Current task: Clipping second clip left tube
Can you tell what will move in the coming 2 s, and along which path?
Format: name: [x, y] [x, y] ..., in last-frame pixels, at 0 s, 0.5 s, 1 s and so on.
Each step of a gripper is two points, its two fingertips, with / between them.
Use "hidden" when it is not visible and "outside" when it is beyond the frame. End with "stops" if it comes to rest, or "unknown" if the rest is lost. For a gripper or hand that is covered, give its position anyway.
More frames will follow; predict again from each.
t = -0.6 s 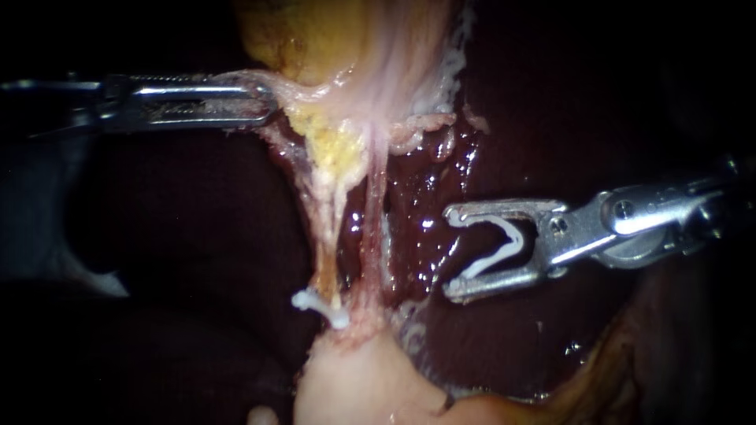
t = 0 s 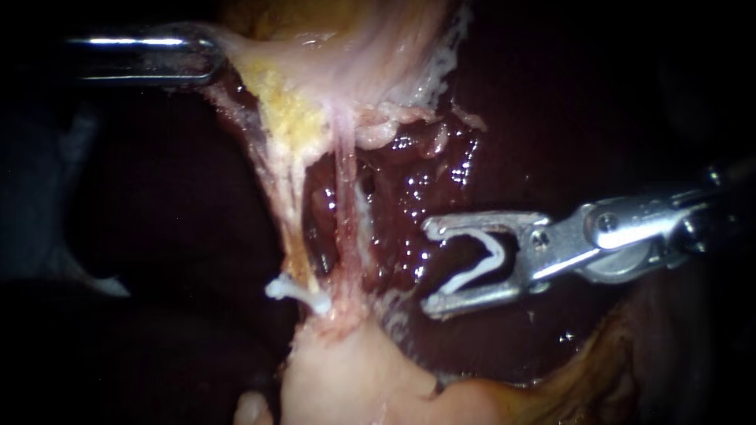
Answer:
white open surgical clip: [471, 261] [391, 274] [337, 273] [291, 282] [286, 316]
white closed surgical clip: [298, 294] [298, 294] [293, 286] [283, 295] [282, 317]
right gripper: [425, 227]/[425, 309] [346, 249]/[343, 321] [302, 247]/[294, 316] [248, 261]/[245, 330] [238, 294]/[237, 364]

